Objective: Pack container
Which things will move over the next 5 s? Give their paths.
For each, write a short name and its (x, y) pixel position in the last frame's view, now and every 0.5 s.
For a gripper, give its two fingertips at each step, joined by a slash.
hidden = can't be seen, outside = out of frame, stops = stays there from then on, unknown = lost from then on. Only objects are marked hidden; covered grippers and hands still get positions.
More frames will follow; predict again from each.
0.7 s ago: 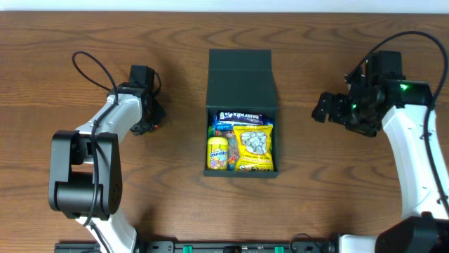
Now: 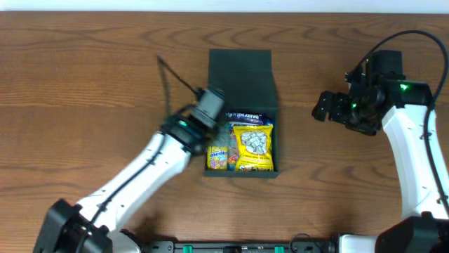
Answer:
dark green box with hinged lid: (241, 114) (241, 114) (241, 114) (241, 114) (241, 114) (242, 113) (244, 112) (243, 126) (241, 141) stops
left gripper: (219, 136)/(229, 141) (211, 123)/(218, 127) (203, 109)/(207, 113) (192, 95)/(194, 99) (199, 93)/(200, 97) (206, 87)/(206, 91) (207, 70)/(207, 75) (200, 65)/(200, 70) (187, 90)/(192, 94) (172, 135)/(188, 140) (158, 173)/(186, 178)
right gripper: (316, 117)/(314, 112) (317, 114)/(315, 108) (318, 111)/(316, 105) (308, 110)/(307, 106) (292, 107)/(291, 103) (280, 104)/(280, 100) (288, 94)/(287, 84) (295, 85)/(295, 73) (294, 106)/(300, 101) (291, 146)/(311, 138) (289, 178)/(321, 168)

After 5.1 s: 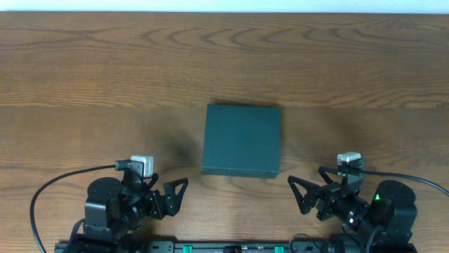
left gripper: (156, 175)/(187, 180) (152, 178)/(184, 182) (125, 171)/(169, 170) (112, 164)/(164, 162) stops
right gripper: (289, 178)/(321, 168) (289, 178)/(321, 168) (289, 178)/(321, 168) (289, 178)/(321, 168) (290, 176)/(324, 166) (292, 172)/(330, 164) (293, 170)/(336, 165) (293, 169)/(340, 167) stops

